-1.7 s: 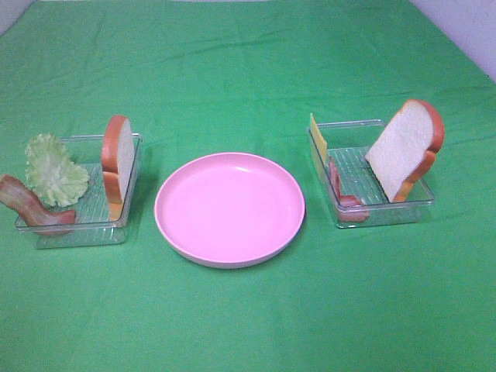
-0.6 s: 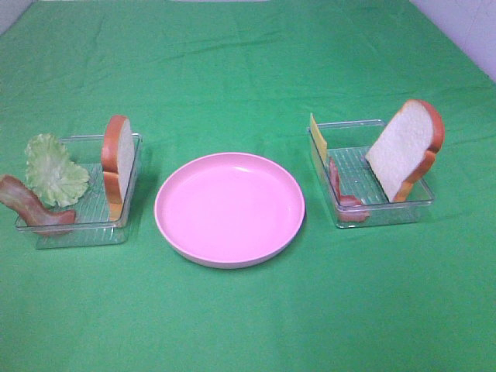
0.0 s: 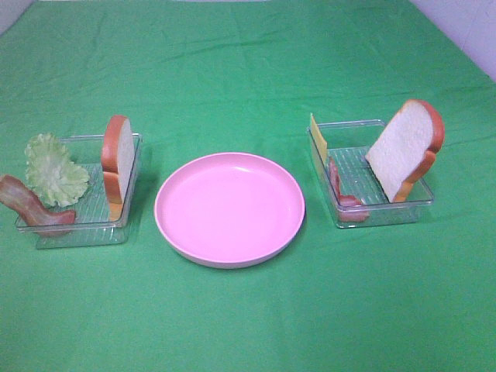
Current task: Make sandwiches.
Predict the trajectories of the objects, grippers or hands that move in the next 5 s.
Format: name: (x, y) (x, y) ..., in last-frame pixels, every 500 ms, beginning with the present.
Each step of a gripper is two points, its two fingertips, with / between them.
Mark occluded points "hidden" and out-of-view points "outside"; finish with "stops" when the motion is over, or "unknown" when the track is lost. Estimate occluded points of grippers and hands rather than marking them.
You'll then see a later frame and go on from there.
white bread slice: (117, 167) (117, 167) (117, 167) (117, 167) (117, 167) (117, 167) (117, 168) (116, 168) (109, 149) (100, 106) (185, 122)
left gripper: outside outside outside outside outside (43, 123)/(113, 121) (86, 147)/(143, 146) (96, 150)/(132, 153) (92, 131)/(117, 136) (75, 84)/(102, 89) (153, 110)/(174, 106)

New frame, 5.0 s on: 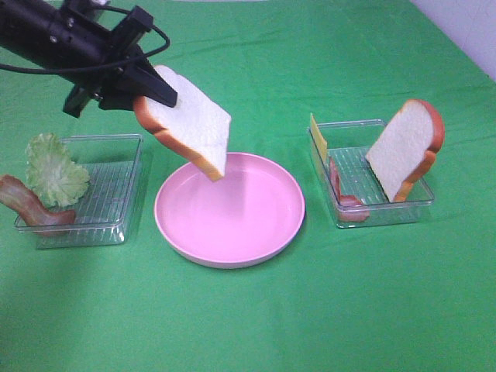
white bread slice: (185, 122) (224, 163) (245, 191) (241, 199) (236, 207) (234, 211) stops
green lettuce leaf: (55, 172) (55, 172) (55, 172) (55, 172) (55, 172) (55, 172) (55, 172) (56, 173) (57, 173) (59, 174) (58, 155)
left gripper: (153, 110)/(174, 106) (194, 152)/(214, 148) (206, 173)/(229, 169) (175, 164)/(206, 160) (145, 155)/(184, 151) (78, 150)/(131, 146) (16, 152)/(76, 148) (23, 155)/(70, 153) (31, 157)/(64, 157) (39, 161)/(53, 161) (43, 143)/(50, 143)

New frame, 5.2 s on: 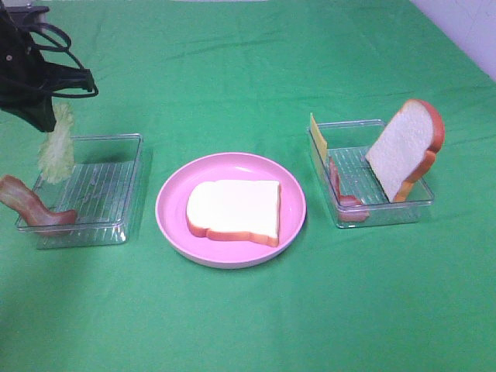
green lettuce leaf: (57, 143) (168, 148) (238, 166) (242, 197) (226, 204) stops
left gripper: (44, 132)/(52, 132) (155, 137)/(162, 136) (224, 154)/(230, 152) (220, 181)/(234, 180) (179, 180)/(231, 183) (127, 132)/(187, 144) (34, 118)/(103, 145) (16, 123)/(54, 137) (0, 128)/(10, 130) (0, 134)/(6, 133) (0, 196)/(26, 193)

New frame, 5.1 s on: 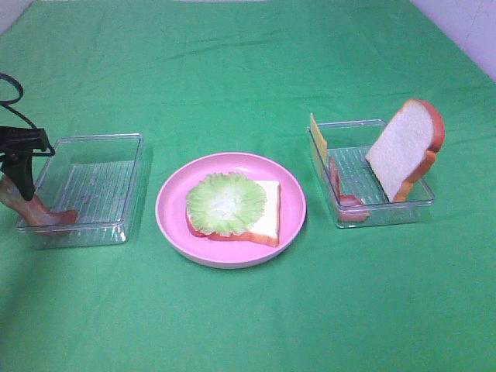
reddish-brown bacon strip: (34, 209) (34, 209) (36, 211) (117, 192) (198, 173) (272, 158) (258, 183) (234, 195) (226, 194) stops
left gripper: (0, 205)/(29, 201) (1, 204)/(34, 198) (15, 198)/(25, 198) (100, 178)/(109, 177) (185, 157)/(192, 155) (264, 141)/(270, 137) (243, 171)/(250, 168) (203, 189)/(219, 184) (182, 179)/(223, 167) (119, 129)/(184, 119) (17, 51)/(98, 52)

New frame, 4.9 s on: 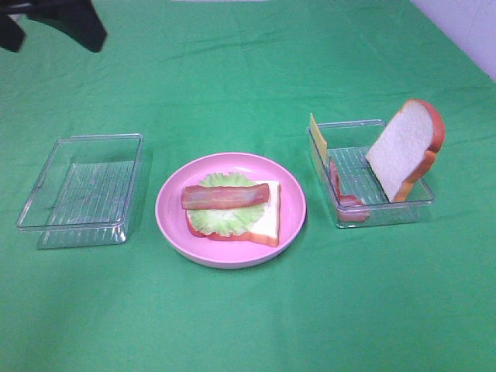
right gripper: outside outside outside outside outside outside outside (437, 131)/(492, 148) (387, 138)/(440, 148) (325, 156)/(373, 154) (314, 177)/(353, 172)

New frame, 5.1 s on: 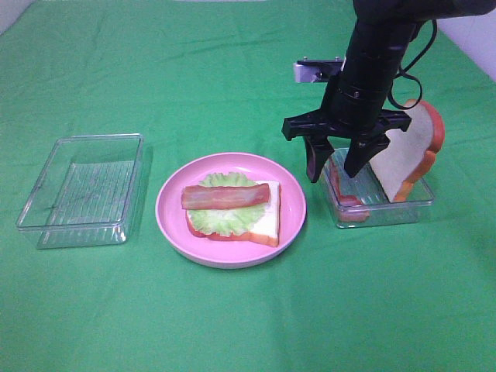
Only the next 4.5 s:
pink bacon strip: (343, 197) (343, 197) (335, 162) (277, 136) (186, 132) (160, 155) (161, 182) (211, 200) (227, 203) (233, 204)
right gripper: (313, 182)/(350, 177) (326, 181)/(334, 180) (333, 142)/(340, 142) (276, 105)/(282, 110) (182, 95)/(187, 102) (155, 121)/(159, 127) (166, 150)/(171, 156) (231, 181)/(239, 183) (241, 182)/(263, 181) (257, 159)/(303, 154)

